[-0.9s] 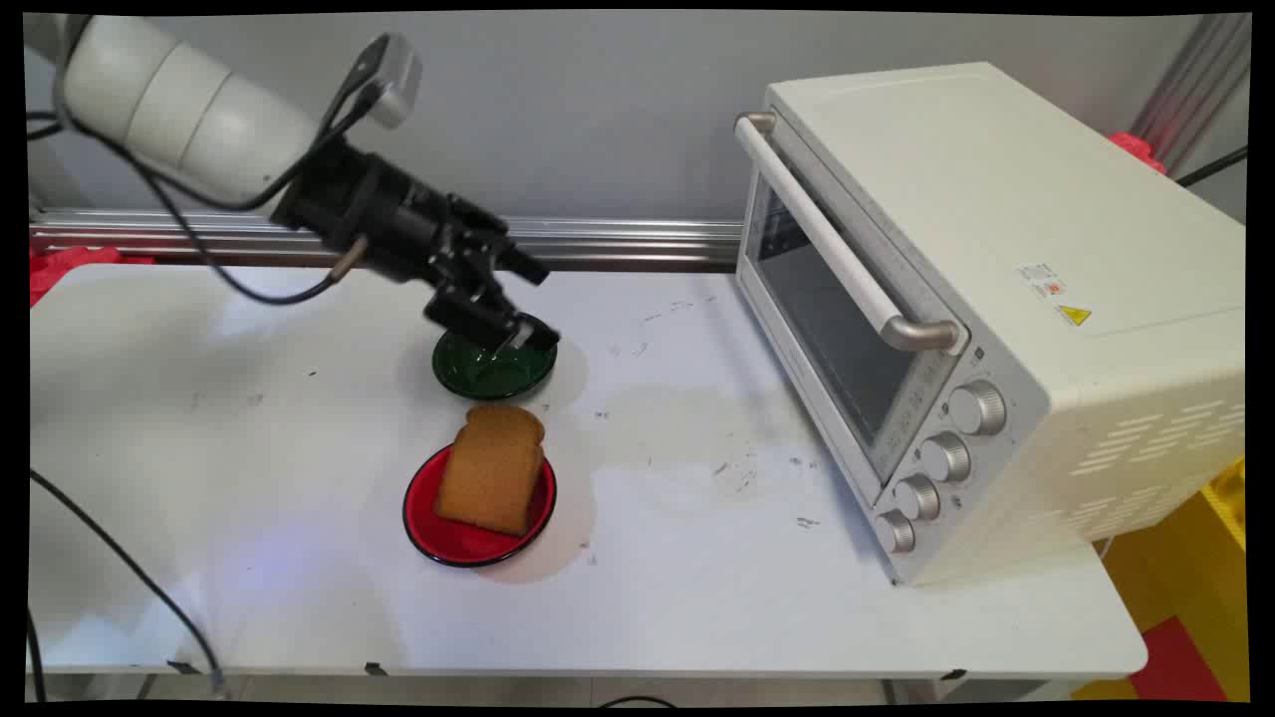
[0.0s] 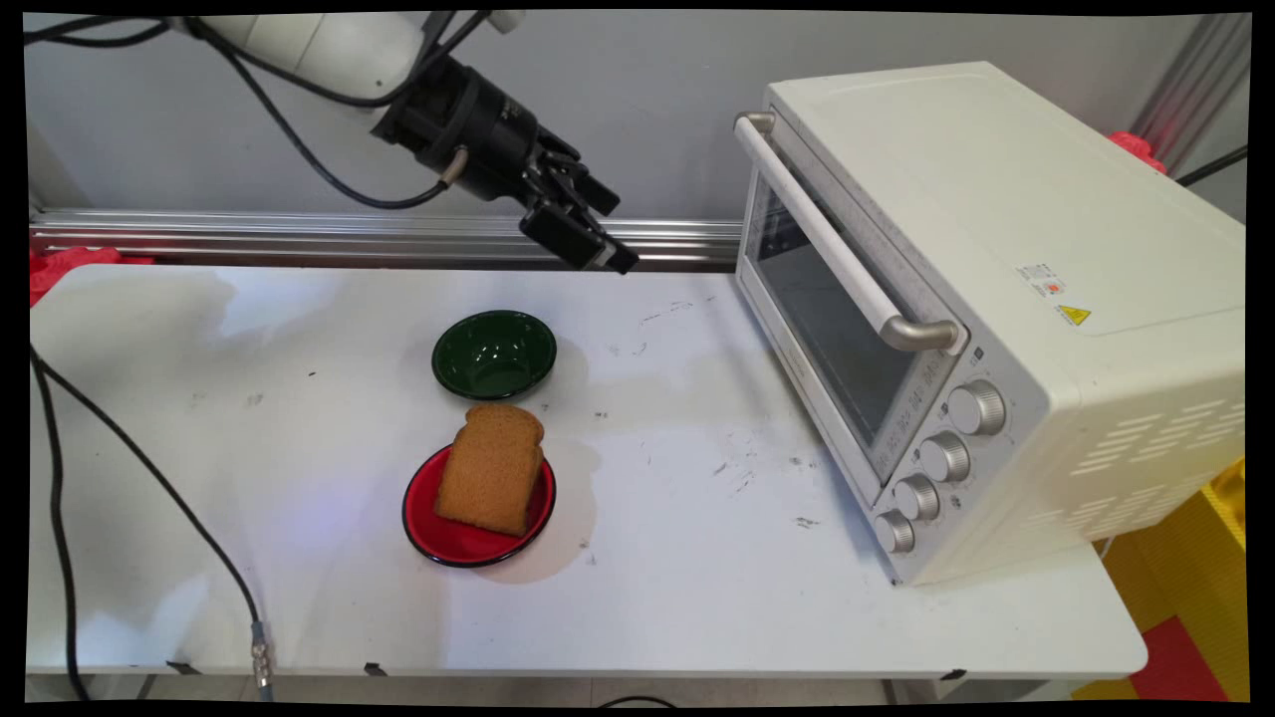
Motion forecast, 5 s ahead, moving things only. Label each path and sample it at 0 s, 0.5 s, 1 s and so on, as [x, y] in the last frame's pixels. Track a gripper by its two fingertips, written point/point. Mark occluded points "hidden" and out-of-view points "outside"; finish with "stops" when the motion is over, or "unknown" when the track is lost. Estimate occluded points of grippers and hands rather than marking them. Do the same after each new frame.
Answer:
toaster oven door with handle: [833, 297] [833, 297] [833, 297] [833, 297] [833, 297] [833, 297] [833, 297] [833, 297] [834, 298] [829, 302] [806, 311]
black robot gripper: [630, 265]/[612, 205] [655, 244]/[634, 194] [680, 223]/[656, 183] [713, 207]/[688, 173] [762, 200]/[737, 168] [810, 193]/[786, 163] [845, 195]/[821, 165] [851, 213]/[828, 182] [849, 224]/[827, 192] [833, 236]/[812, 205] [785, 257]/[768, 225]

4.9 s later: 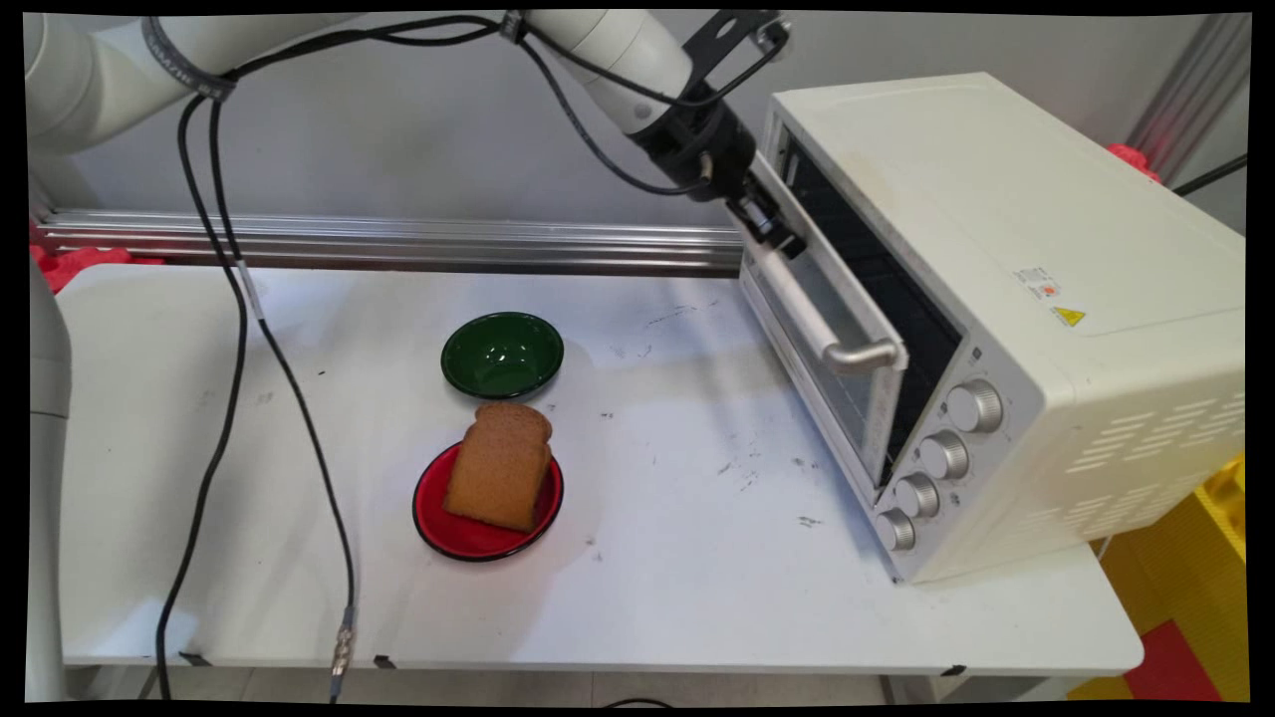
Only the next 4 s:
toaster oven door with handle: [815, 309] [783, 316] [768, 321] [756, 327] [747, 332] [738, 340] [731, 346] [726, 353] [721, 361]
black robot gripper: [799, 253]/[781, 221] [748, 268]/[734, 236] [717, 270]/[704, 239] [691, 276]/[678, 246] [675, 297]/[661, 265] [664, 320]/[650, 287] [653, 335]/[639, 300] [644, 347]/[630, 311] [634, 358]/[622, 322]

